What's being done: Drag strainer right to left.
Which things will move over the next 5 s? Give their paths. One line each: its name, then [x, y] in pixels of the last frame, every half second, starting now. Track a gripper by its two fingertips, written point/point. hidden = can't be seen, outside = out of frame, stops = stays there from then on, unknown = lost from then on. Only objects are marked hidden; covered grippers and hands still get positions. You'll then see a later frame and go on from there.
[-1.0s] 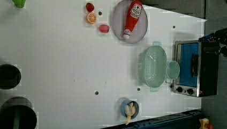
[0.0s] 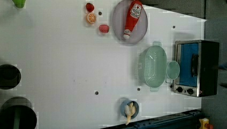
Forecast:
green strainer: [153, 66] [153, 66] [153, 66] [151, 68] [150, 67] [144, 67] [134, 67] [123, 68] [112, 68] [100, 69] [87, 69]
robot gripper: [219, 67]/[220, 85] [192, 66]/[193, 83] [166, 65]/[166, 81] [146, 67]/[146, 77] [144, 67]/[144, 76] [138, 66]/[138, 74] [128, 66]/[128, 75] [118, 66]/[118, 75] [107, 65]/[107, 75] [95, 66]/[95, 75] [82, 67]/[82, 77]

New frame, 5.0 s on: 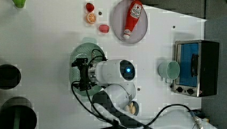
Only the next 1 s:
green strainer: [87, 69] [85, 70] [83, 72]
robot gripper: [81, 68]/[81, 77] [95, 63]/[99, 76] [109, 58]/[118, 75]

